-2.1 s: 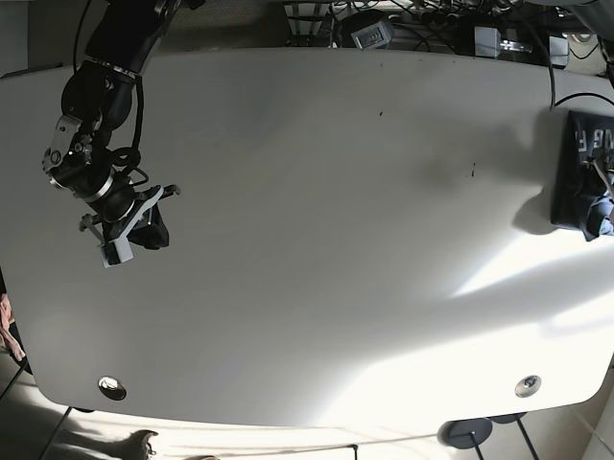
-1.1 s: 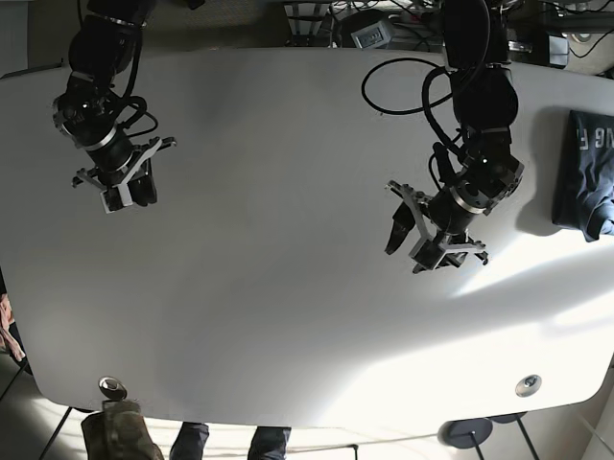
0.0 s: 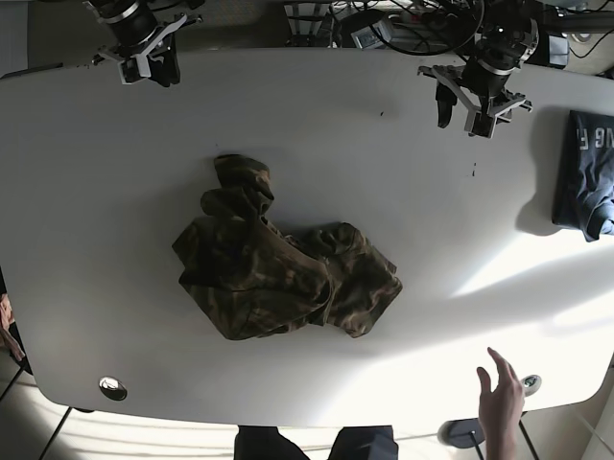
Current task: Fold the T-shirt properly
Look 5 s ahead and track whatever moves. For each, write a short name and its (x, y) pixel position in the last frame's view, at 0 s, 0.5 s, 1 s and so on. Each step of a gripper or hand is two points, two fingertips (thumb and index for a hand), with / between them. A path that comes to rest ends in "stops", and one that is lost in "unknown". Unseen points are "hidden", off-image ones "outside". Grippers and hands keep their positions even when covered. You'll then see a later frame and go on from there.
camouflage T-shirt: (278, 265) (278, 265) (278, 265) (278, 265) (278, 265) (272, 273) (267, 299) (266, 332) (267, 334) (259, 338) (261, 337)
folded navy T-shirt with white lettering: (588, 174) (540, 264) (460, 414) hidden hidden hidden hidden hidden hidden hidden hidden
hand on the right: (480, 369)/(489, 349) (523, 327)/(552, 315) (478, 429)/(459, 448) outside outside outside outside outside outside outside outside
robot's left gripper: (472, 132)/(446, 124) (476, 189)/(449, 190) (445, 201)/(418, 199) (449, 213)/(421, 211) (450, 211)/(423, 209) (449, 211)/(422, 209) (445, 210)/(418, 208) (316, 192)/(282, 172) (243, 199)/(212, 168) (254, 191)/(244, 180) (383, 237)/(381, 236)
robot's right gripper: (174, 85)/(168, 87) (171, 132)/(164, 134) (253, 206)/(219, 229) (312, 244)/(285, 272) (327, 263)/(299, 286) (284, 287)/(281, 290) (264, 417)/(260, 420) outside outside outside outside

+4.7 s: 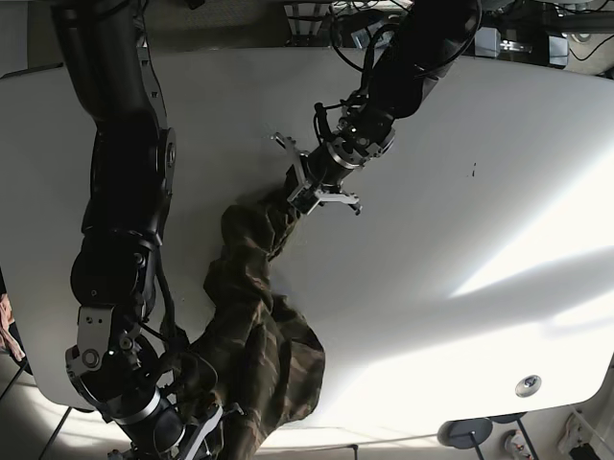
camouflage T-shirt: (253, 340) (266, 334) (386, 396) (356, 310) (358, 231) (358, 206) (357, 203) (355, 203) (358, 199) (379, 186) (379, 186)
robot's left gripper: (295, 204)/(293, 203) (433, 267)/(431, 267) (608, 438)/(606, 438) (577, 280)/(575, 280) (573, 176)/(571, 176) (576, 195)/(539, 190) (530, 286)/(500, 287) (497, 279)/(470, 283) (429, 272)/(423, 271) (488, 285)/(487, 285) (490, 273)/(489, 273)
robot's right gripper: outside outside outside (135, 308)/(132, 308) (145, 170)/(142, 170) (144, 164)/(141, 164) (142, 173)/(140, 173) (143, 173)/(140, 173) (138, 174)/(135, 174) (150, 191)/(147, 191) (182, 208)/(141, 210)

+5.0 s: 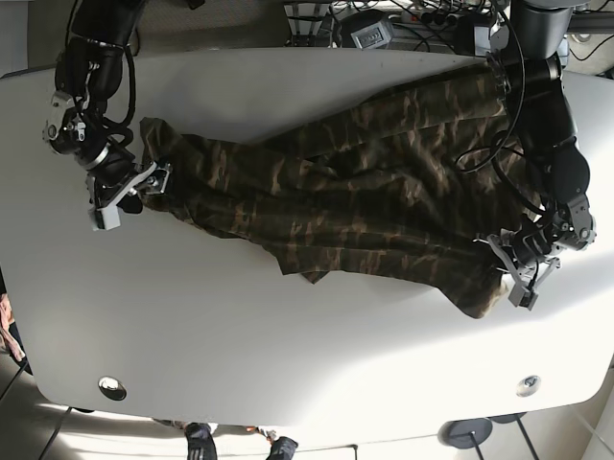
camouflage T-shirt: (379, 186) (379, 186) (379, 186) (352, 218) (333, 379) (432, 360) (422, 338) (413, 316) (413, 316) (398, 306) (347, 267)
robot's left gripper: (490, 273)/(489, 273) (489, 267)/(488, 266) (488, 266)/(488, 266) (488, 333)/(487, 333) outside (570, 425)/(569, 425) (559, 261)/(557, 261) (557, 244)/(556, 244) (557, 245)/(556, 244) (557, 246)/(556, 246) (530, 252)/(529, 252)
robot's right gripper: (182, 208)/(141, 210) (190, 208)/(154, 219) (171, 213)/(169, 213) (108, 265)/(106, 265) outside (77, 395)/(75, 395) (219, 283)/(176, 295) (279, 281)/(240, 291) (313, 279)/(277, 290) (252, 285)/(251, 285) (154, 190)/(152, 191)

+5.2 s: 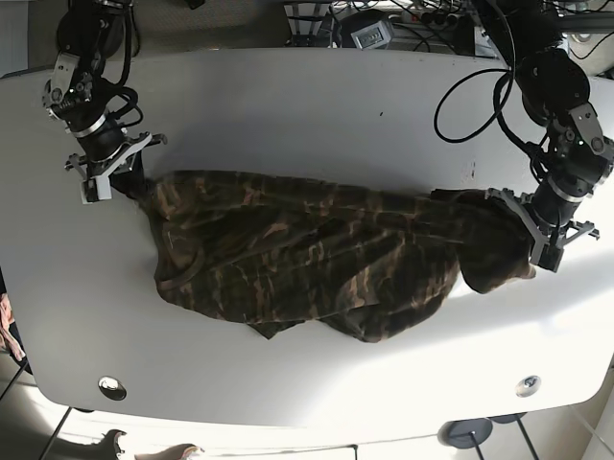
camouflage T-shirt: (326, 251) (316, 254) (316, 253) (319, 284) (324, 335) (329, 386) (334, 355) (322, 264) (317, 266) (325, 332) (335, 377)
robot's left gripper: (518, 258)/(517, 258) (497, 320)/(496, 319) (493, 300)/(492, 299) (504, 300)/(503, 299) (513, 391)/(512, 391) outside (548, 442)/(547, 441) (513, 231)/(512, 231) (522, 248)/(521, 248) (515, 393)/(514, 393) outside
robot's right gripper: (140, 200)/(138, 200) (155, 202)/(126, 207) (193, 158)/(166, 166) (189, 160)/(187, 161) (115, 322)/(114, 323) outside (75, 412)/(74, 413) (107, 200)/(106, 201) (117, 212)/(116, 213) (118, 346)/(117, 347) outside

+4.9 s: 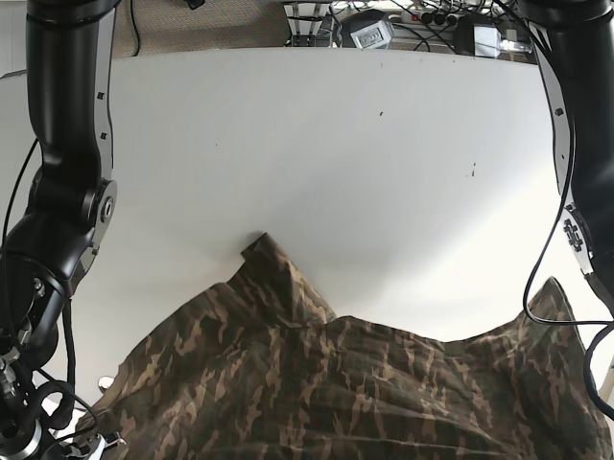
camouflage T-shirt: (331, 385) (350, 345) (338, 262) (339, 203) (343, 185) stops
robot's left gripper: outside (561, 398)/(560, 397) (546, 179)/(545, 178) (567, 152)/(536, 143) (571, 146)/(546, 136) (532, 129)/(509, 120) (577, 177)/(553, 173) outside/(598, 214) outside/(590, 252) (565, 227)/(538, 240) (520, 235)/(494, 240)
robot's right gripper: outside (85, 344)/(83, 344) (117, 156)/(116, 157) (155, 103)/(110, 119) (126, 157)/(74, 167) (130, 158)/(78, 168) (154, 211)/(107, 220) (193, 238)/(153, 246) (189, 235)/(186, 236) stops

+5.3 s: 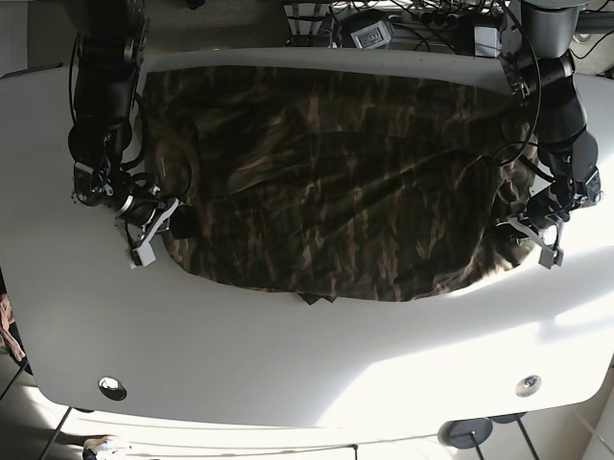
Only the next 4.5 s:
camouflage T-shirt: (342, 181) (334, 319) (350, 390) (344, 315) (330, 230) (328, 199) (327, 197) (325, 195) (323, 192) (320, 190)
robot's left gripper: (506, 235)/(505, 235) (534, 355)/(533, 354) outside (567, 313)/(566, 312) (556, 177)/(554, 176) (591, 167)/(555, 161) (546, 153)/(522, 145) (551, 153)/(532, 148) (577, 180)/(555, 175) (536, 133)/(528, 132)
robot's right gripper: (187, 237)/(185, 237) (150, 331)/(148, 332) outside (132, 282)/(130, 283) (138, 145)/(136, 146) (150, 101)/(106, 115) (173, 114)/(151, 124) (139, 100)/(136, 100) (167, 105)/(127, 119) (169, 96)/(161, 98)

